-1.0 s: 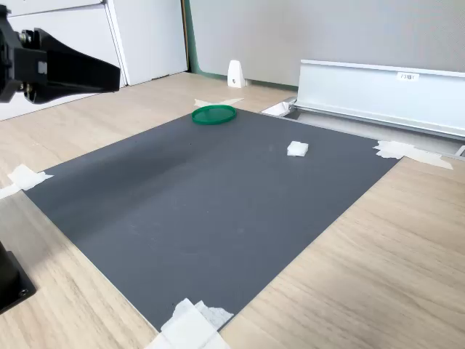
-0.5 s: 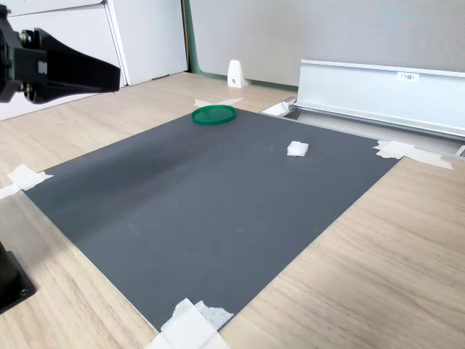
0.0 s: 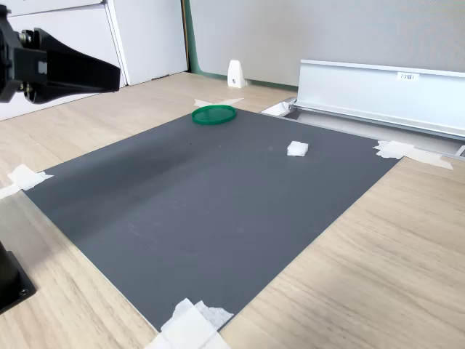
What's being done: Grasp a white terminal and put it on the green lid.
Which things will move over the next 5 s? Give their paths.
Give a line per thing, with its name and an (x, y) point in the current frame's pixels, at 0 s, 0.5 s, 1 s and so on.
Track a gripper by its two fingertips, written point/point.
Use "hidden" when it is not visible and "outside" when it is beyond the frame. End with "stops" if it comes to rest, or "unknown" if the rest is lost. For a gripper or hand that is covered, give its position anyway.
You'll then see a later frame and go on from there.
white terminal block: (298, 149) (298, 149) (298, 149) (298, 149) (298, 149) (298, 149) (298, 149) (298, 149) (286, 136) (225, 100) (208, 103)
gripper: (110, 76)/(114, 77) (110, 76)/(113, 77) (115, 72)/(118, 73) (160, 71)/(165, 71) (219, 102)/(222, 102) (236, 105)/(249, 106) (261, 115)/(307, 122) (271, 144)/(315, 153) (284, 147)/(305, 150) (222, 101)/(238, 102) (201, 102)/(215, 102)

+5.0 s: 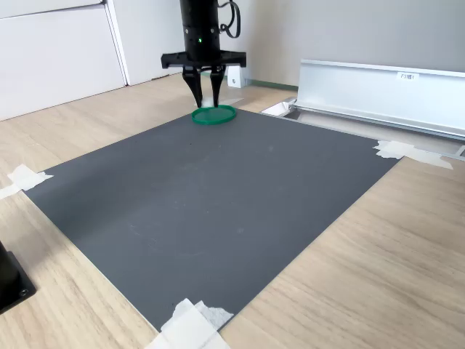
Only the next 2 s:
gripper: (201, 102)/(215, 102) (206, 103)/(220, 103) (198, 105)/(227, 105) (207, 38)/(215, 37) outside

